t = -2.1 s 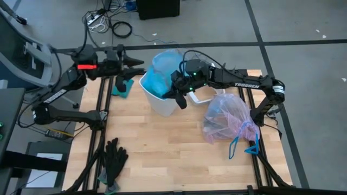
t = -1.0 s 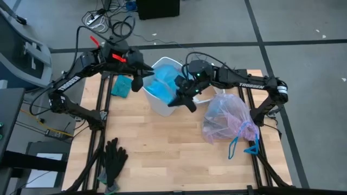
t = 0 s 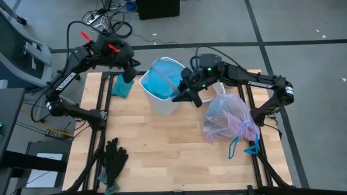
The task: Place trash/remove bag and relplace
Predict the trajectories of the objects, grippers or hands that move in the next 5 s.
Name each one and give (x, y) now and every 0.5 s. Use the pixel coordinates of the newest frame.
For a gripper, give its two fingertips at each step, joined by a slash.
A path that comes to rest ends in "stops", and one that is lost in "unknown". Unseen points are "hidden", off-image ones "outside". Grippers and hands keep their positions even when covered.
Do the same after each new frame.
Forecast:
blue trash bag: (165, 79) (168, 76) (172, 82) (178, 85) (184, 87) (189, 88) (191, 91) (191, 95) (190, 92) stops
white trash bin: (163, 88) (163, 88) (165, 88) (173, 91) (178, 94) (180, 95) stops
robot's left gripper: (140, 64)/(140, 64) (142, 69)/(142, 69) (144, 74)/(144, 74) (152, 88)/(152, 88) (161, 105)/(161, 105) (150, 83)/(150, 83) (164, 81)/(164, 81) (179, 86)/(179, 86) (190, 87)/(190, 87) stops
robot's right gripper: (172, 100)/(170, 96) (180, 92)/(179, 87) (183, 99)/(183, 97) (195, 99)/(195, 99) (208, 88)/(208, 88) (212, 85)/(212, 85) (186, 91)/(186, 91) (185, 114)/(185, 114) (189, 108)/(189, 108) (197, 88)/(197, 88) (180, 73)/(180, 73)

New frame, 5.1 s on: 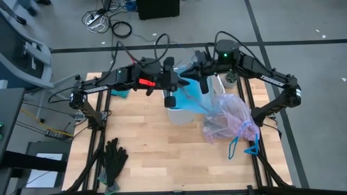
blue trash bag: (192, 91) (185, 87) (180, 86) (181, 86) (181, 85) (179, 84) (179, 84) (181, 86) (182, 85) (182, 86) (182, 88)
robot's left gripper: (189, 84)/(189, 84) (167, 80)/(167, 80) (151, 87)/(151, 87) (160, 80)/(160, 80) (168, 70)/(168, 70) (156, 70)/(156, 70) (154, 81)/(154, 81) (155, 87)/(155, 87) (146, 80)/(146, 80) (160, 76)/(160, 76) (168, 94)/(168, 94)
robot's right gripper: (180, 75)/(180, 75) (190, 76)/(190, 76) (198, 74)/(198, 74) (204, 70)/(204, 70) (194, 73)/(194, 73) (200, 70)/(200, 70) (200, 77)/(200, 77) (204, 82)/(204, 82) (211, 73)/(211, 73) (199, 76)/(199, 76) (195, 95)/(195, 95)

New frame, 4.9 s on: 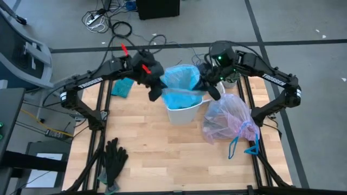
blue trash bag: (182, 87) (183, 93) (182, 96) (183, 97) (182, 97) (182, 97) (183, 95) (184, 93) (183, 91) stops
robot's left gripper: (167, 88)/(167, 88) (165, 110)/(165, 110) (160, 115)/(160, 115) (158, 113)/(158, 113) (161, 105)/(161, 105) (159, 95)/(159, 95) (159, 97)/(159, 97) (162, 94)/(162, 94) (162, 79)/(162, 79) (159, 69)/(159, 69) (166, 79)/(166, 79)
robot's right gripper: (192, 90)/(192, 90) (204, 103)/(204, 103) (206, 110)/(206, 110) (206, 110)/(206, 110) (210, 104)/(210, 104) (200, 88)/(200, 88) (199, 86)/(199, 86) (196, 81)/(196, 81) (193, 67)/(193, 67) (195, 68)/(195, 68) (196, 69)/(196, 69)

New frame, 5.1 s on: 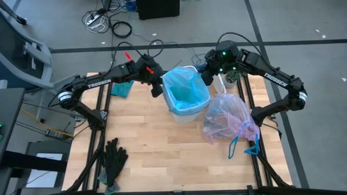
robot's right gripper: (198, 71)/(198, 71) (202, 72)/(203, 71) (203, 76)/(205, 73) (201, 77)/(201, 75) (202, 68)/(202, 68) (200, 67)/(200, 67) (199, 63)/(200, 61) (196, 67)/(198, 64) (196, 71)/(196, 70) (194, 75)/(194, 75) (196, 80)/(196, 80)

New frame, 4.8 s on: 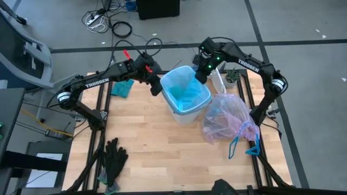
white hinged bin lid: (209, 86) (209, 86) (209, 86) (209, 86) (209, 86) (209, 86) (208, 84) (209, 71) (210, 56) (211, 43) (207, 46)
robot's left gripper: (163, 81)/(163, 81) (161, 84)/(161, 84) (161, 82)/(162, 83) (154, 71)/(157, 74) (150, 69)/(153, 73) (157, 89)/(161, 92) (158, 89)/(162, 92) (158, 90)/(162, 93) (157, 91)/(160, 94) (151, 91)/(154, 94) (157, 90)/(161, 93)
robot's right gripper: (193, 80)/(193, 80) (196, 81)/(196, 81) (199, 78)/(200, 76) (213, 73)/(215, 70) (222, 78)/(224, 75) (223, 90)/(226, 88) (218, 87)/(221, 85) (217, 76)/(217, 76) (223, 54)/(223, 53) (230, 31)/(230, 31) (226, 33)/(227, 32)

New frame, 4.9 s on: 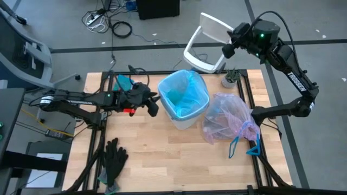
blue trash bag: (184, 95) (187, 94) (191, 93) (192, 93) (190, 93) (189, 96) (189, 100) (189, 104) (188, 104) (187, 102) (186, 101)
white trash bin: (184, 99) (187, 98) (190, 98) (190, 97) (189, 97) (189, 100) (189, 104) (189, 108) (188, 107) (187, 106) (186, 105)
white hinged bin lid: (209, 43) (201, 57) (194, 71) (192, 80) (190, 84) (189, 88) (190, 93) (190, 98) (189, 98) (187, 96) (186, 95)
robot's left gripper: (157, 93)/(160, 97) (160, 76)/(163, 79) (164, 70)/(167, 73) (149, 67)/(153, 70) (150, 72)/(153, 75) (149, 74)/(152, 76) (148, 73)/(152, 76) (148, 74)/(152, 76) (149, 74)/(152, 76) (150, 77)/(153, 79) (150, 78)/(154, 80)
robot's right gripper: (227, 32)/(227, 31) (218, 42)/(219, 42) (209, 53)/(210, 53) (206, 61)/(206, 61) (201, 65)/(201, 63) (198, 67)/(198, 67) (197, 72)/(197, 71) (198, 72)/(198, 72) (197, 72)/(197, 71) (195, 74)/(196, 71) (201, 73)/(201, 68)

